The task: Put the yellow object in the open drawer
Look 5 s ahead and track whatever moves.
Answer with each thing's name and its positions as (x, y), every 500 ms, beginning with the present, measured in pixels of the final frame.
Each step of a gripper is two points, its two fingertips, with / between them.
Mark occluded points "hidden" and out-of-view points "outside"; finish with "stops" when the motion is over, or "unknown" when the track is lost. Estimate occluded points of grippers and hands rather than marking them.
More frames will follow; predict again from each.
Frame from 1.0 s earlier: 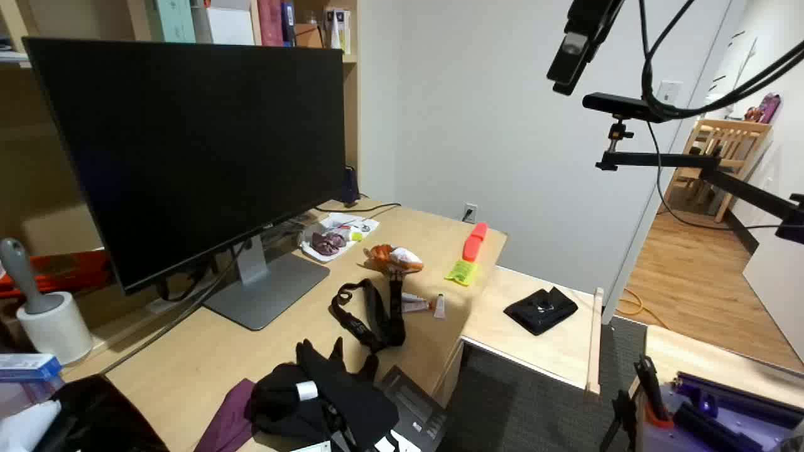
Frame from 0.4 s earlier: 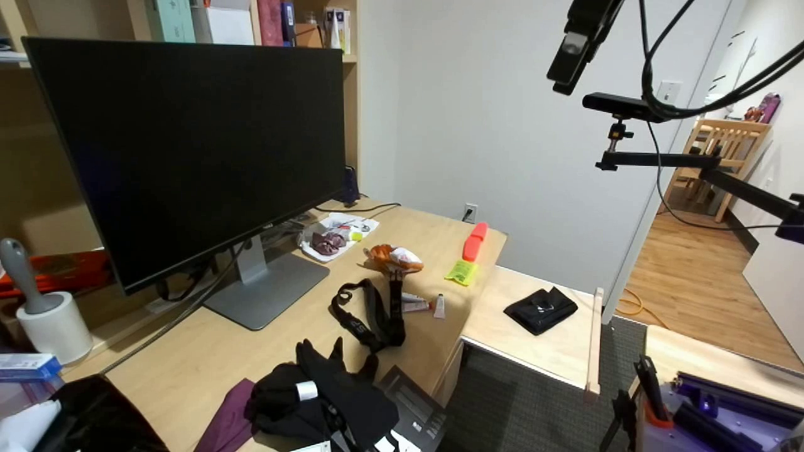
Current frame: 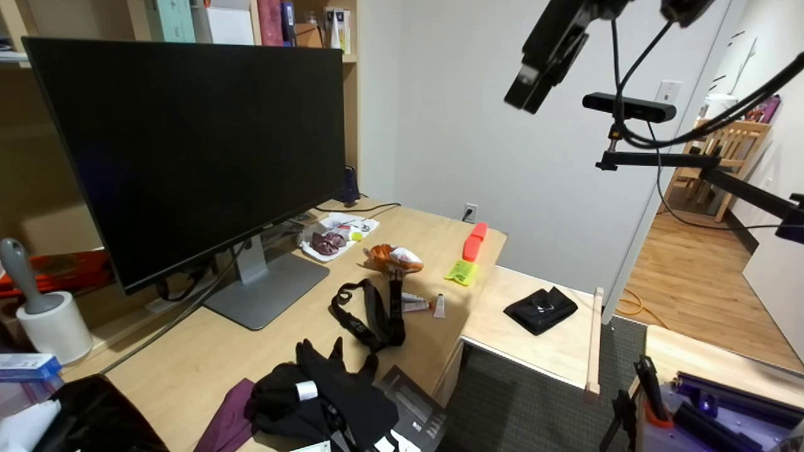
gripper: (530, 109)/(515, 103) (498, 203)/(474, 212) (467, 218)/(442, 232) (459, 224)/(430, 235) (460, 226)/(429, 235) (473, 242)/(437, 243) (473, 257)/(439, 250) (466, 266)/(437, 252) (468, 268)/(440, 253) (474, 278)/(445, 264) (469, 278)/(450, 269)

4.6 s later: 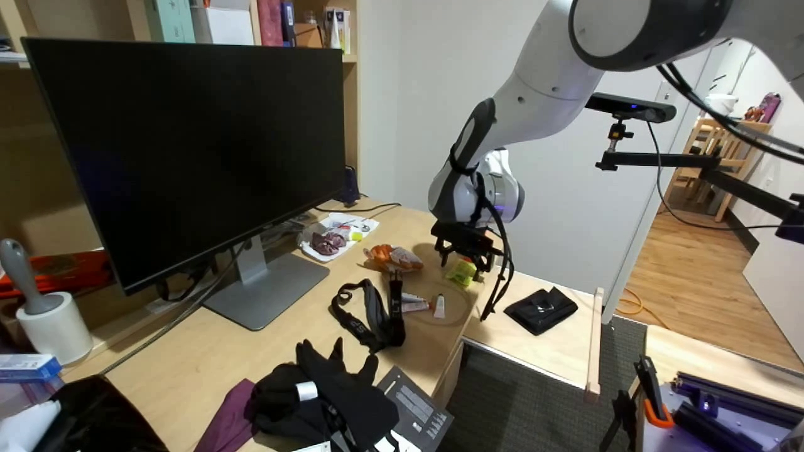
yellow packet: (462, 272) (470, 271) (478, 269) (509, 276) (557, 288) (559, 306) (562, 323) (562, 334) (563, 345) (563, 348) (564, 352)
gripper: (475, 279)/(445, 266) (467, 277)/(451, 269) (472, 274)/(461, 270) (518, 279)/(505, 277) (561, 291)/(548, 292) (560, 299)/(549, 302) (567, 324)/(559, 331) (563, 342)/(559, 351) (566, 345)/(562, 356) (570, 332)/(561, 353) (550, 322)/(536, 345)

